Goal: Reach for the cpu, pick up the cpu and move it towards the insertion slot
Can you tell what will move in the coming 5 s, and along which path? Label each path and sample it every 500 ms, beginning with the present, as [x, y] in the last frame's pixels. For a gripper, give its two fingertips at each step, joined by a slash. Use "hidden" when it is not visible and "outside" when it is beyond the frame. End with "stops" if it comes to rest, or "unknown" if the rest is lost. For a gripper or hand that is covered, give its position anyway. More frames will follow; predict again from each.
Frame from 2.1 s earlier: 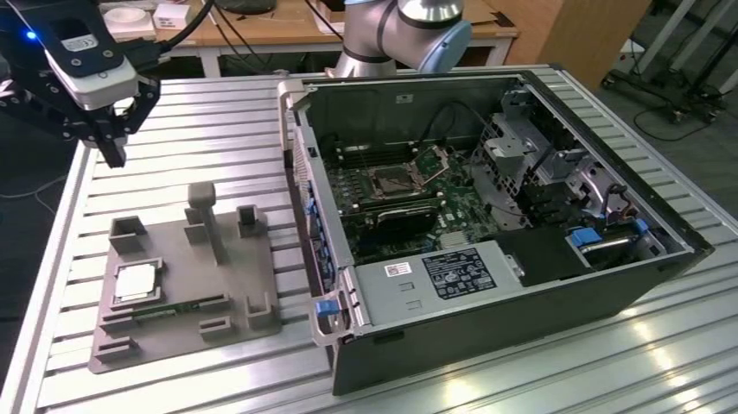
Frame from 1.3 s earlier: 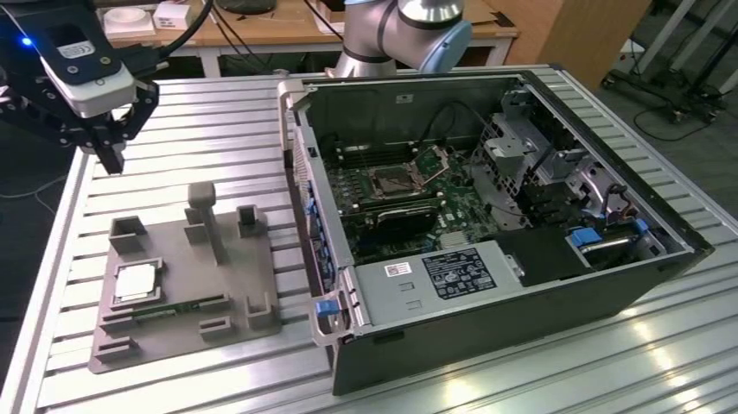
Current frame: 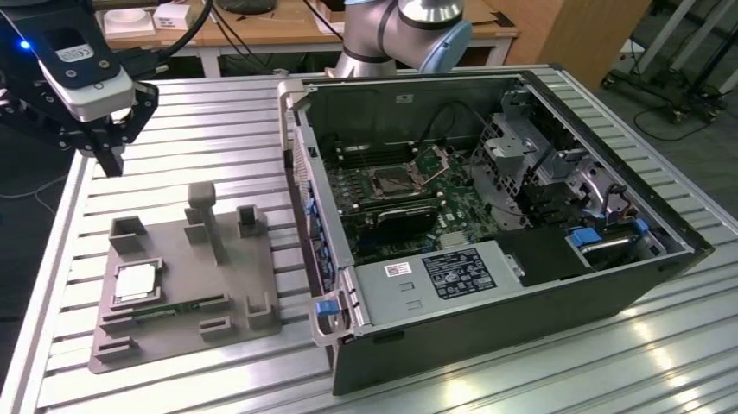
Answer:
gripper: [158, 220]/[158, 220] [158, 220]/[158, 220] [158, 221]/[158, 221] [147, 229]/[146, 229] [146, 236]/[145, 236] [146, 244]/[145, 244] [152, 250]/[142, 252] [164, 254]/[131, 259] [172, 257]/[125, 265] [171, 262]/[125, 270] [169, 263]/[123, 271]

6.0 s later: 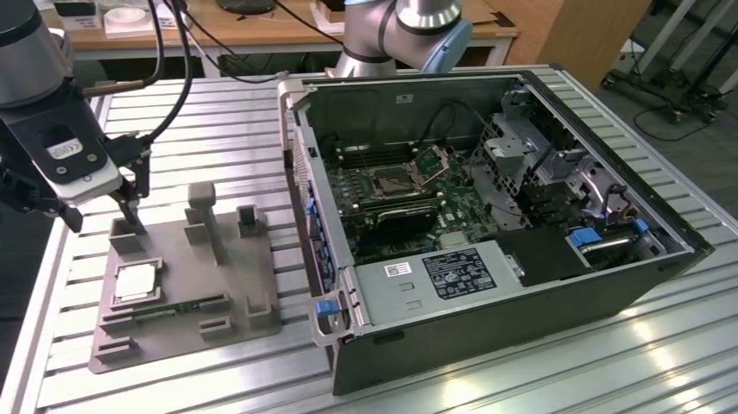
gripper: [168, 263]/[122, 271] [169, 265]/[123, 272] [170, 267]/[125, 275] [171, 271]/[126, 278] [172, 272]/[127, 280] [172, 273]/[128, 281] [172, 274]/[128, 281] [173, 275]/[128, 282] [174, 278]/[130, 285] [175, 285]/[132, 292] [176, 290]/[133, 298]

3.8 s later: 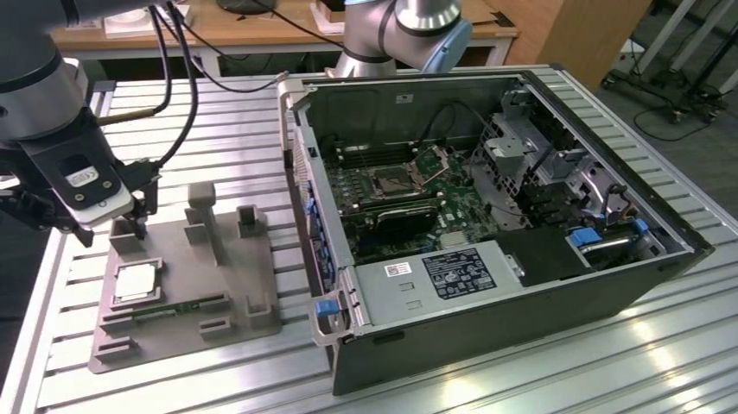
gripper: [173, 276]/[129, 284] [175, 282]/[131, 289] [176, 289]/[133, 297] [176, 290]/[133, 298] [176, 290]/[133, 298] [177, 291]/[133, 299] [177, 293]/[134, 300] [177, 295]/[134, 303] [178, 299]/[135, 307] [179, 301]/[137, 309] [181, 304]/[138, 312]

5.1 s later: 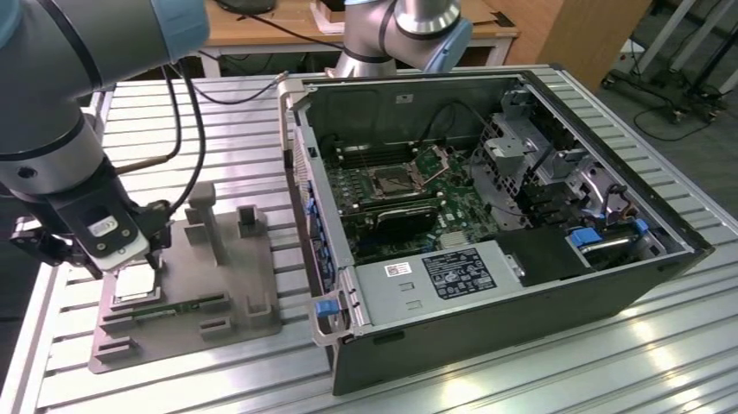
gripper: [181, 305]/[138, 313] [185, 307]/[138, 316] [188, 310]/[137, 320] [192, 312]/[136, 322] [192, 314]/[136, 324] stops

